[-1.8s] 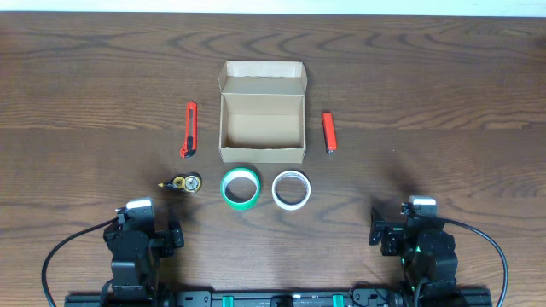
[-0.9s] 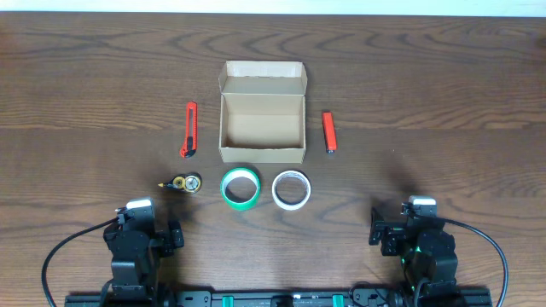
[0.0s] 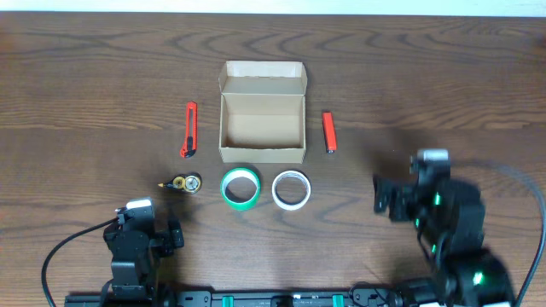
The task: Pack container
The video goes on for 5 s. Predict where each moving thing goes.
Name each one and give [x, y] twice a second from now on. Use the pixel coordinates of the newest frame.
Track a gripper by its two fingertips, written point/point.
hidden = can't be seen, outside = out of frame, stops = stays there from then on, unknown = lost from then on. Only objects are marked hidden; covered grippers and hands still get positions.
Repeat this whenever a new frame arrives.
red stapler: [329, 132] [329, 132] [329, 132] [329, 132] [329, 132] [330, 132] [334, 121] [330, 111] [289, 115] [263, 126] [263, 131]
robot's right gripper: [376, 175]/[422, 173] [334, 110]/[379, 110] [320, 124]/[360, 126] [317, 126]/[355, 127] [317, 133]/[350, 134] [323, 138]/[338, 138] [329, 139]/[334, 139] [333, 111]/[338, 111] [278, 102]/[282, 99] [264, 132]/[267, 128] [265, 131]/[269, 126]

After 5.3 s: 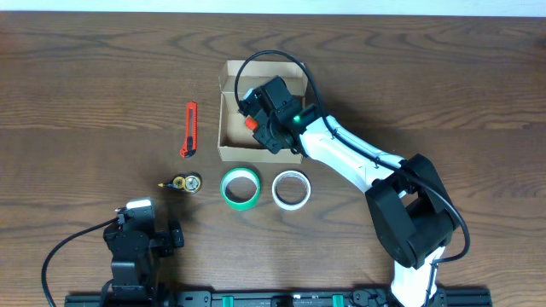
white tape roll: [291, 190] [291, 190] [291, 190] [291, 190] [291, 190] [293, 195] [303, 201] [301, 155] [291, 124] [280, 124] [279, 130]
robot's right gripper: [262, 133]/[271, 122] [253, 129]/[273, 107] [298, 147]/[344, 132] [308, 186]/[350, 194] [296, 195]/[330, 207] [310, 204]/[313, 205] [324, 216]/[324, 216] [319, 164]/[319, 164] [298, 99]/[298, 99] [288, 108]/[288, 108] [286, 116]/[286, 115]

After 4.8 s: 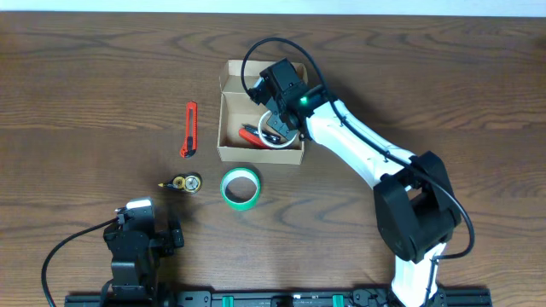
robot's left gripper: [126, 217]/[169, 211] [126, 217]/[169, 211] [126, 217]/[169, 211] [126, 217]/[169, 211] [126, 217]/[169, 211] [126, 217]/[169, 211] [126, 217]/[169, 211] [126, 217]/[169, 211] [124, 217]/[168, 211] [118, 150]/[167, 146] [140, 93]/[182, 88]
robot's right gripper: [286, 113]/[286, 113] [282, 121]/[288, 113] [269, 130]/[292, 99] [277, 122]/[317, 89] [346, 192]/[393, 173] [362, 218]/[408, 200] [363, 220]/[408, 202] [365, 230]/[410, 212] stops

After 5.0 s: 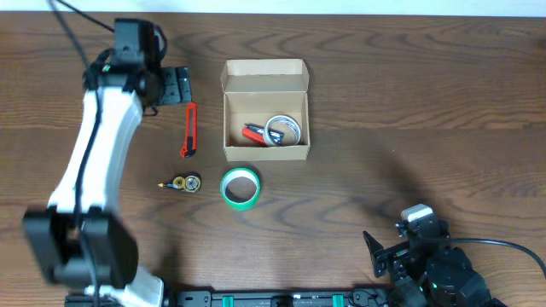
red utility knife: [189, 130] [189, 130] [189, 130] [189, 130] [189, 130] [191, 130] [190, 127] [190, 113] [190, 96] [240, 91] [261, 98]
robot's left gripper: [140, 93]/[182, 88] [161, 120]/[197, 116] [168, 125]/[205, 122] [169, 128]/[204, 126] [178, 132]/[202, 131] [188, 134]/[197, 134] [188, 132]/[195, 131] [182, 118]/[188, 117] [182, 97]/[188, 95] [242, 91]/[249, 90] [260, 100]/[265, 95]

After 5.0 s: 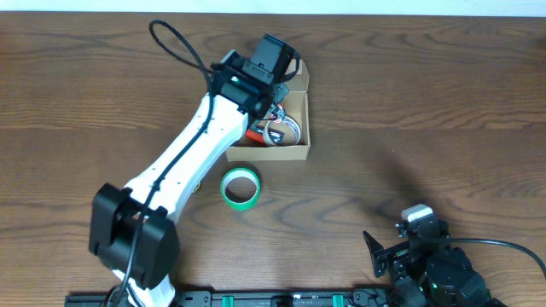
red utility knife: [261, 98] [270, 113] [270, 113] [271, 113] [271, 115] stops
robot's left gripper: [260, 100]/[265, 95] [270, 116]/[272, 111] [272, 125]/[274, 116] [272, 127]/[275, 114] [251, 127]/[261, 94] [178, 169]/[184, 127] [190, 208]/[190, 172] [193, 206]/[193, 173] [192, 205]/[192, 176] [193, 203]/[193, 182] [195, 200]/[195, 185]

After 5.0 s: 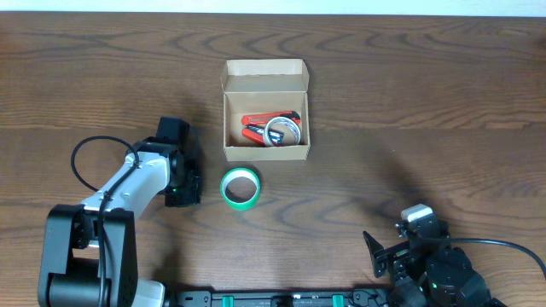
robot's left gripper: [195, 200]/[195, 185] [192, 190]/[192, 174] [195, 153]/[196, 136] [245, 112]/[250, 95] [265, 125]/[269, 109] [267, 135]/[268, 120] [267, 137]/[268, 117] [266, 136]/[269, 114] [231, 146]/[255, 109] [196, 203]/[221, 163] [219, 224]/[234, 184]

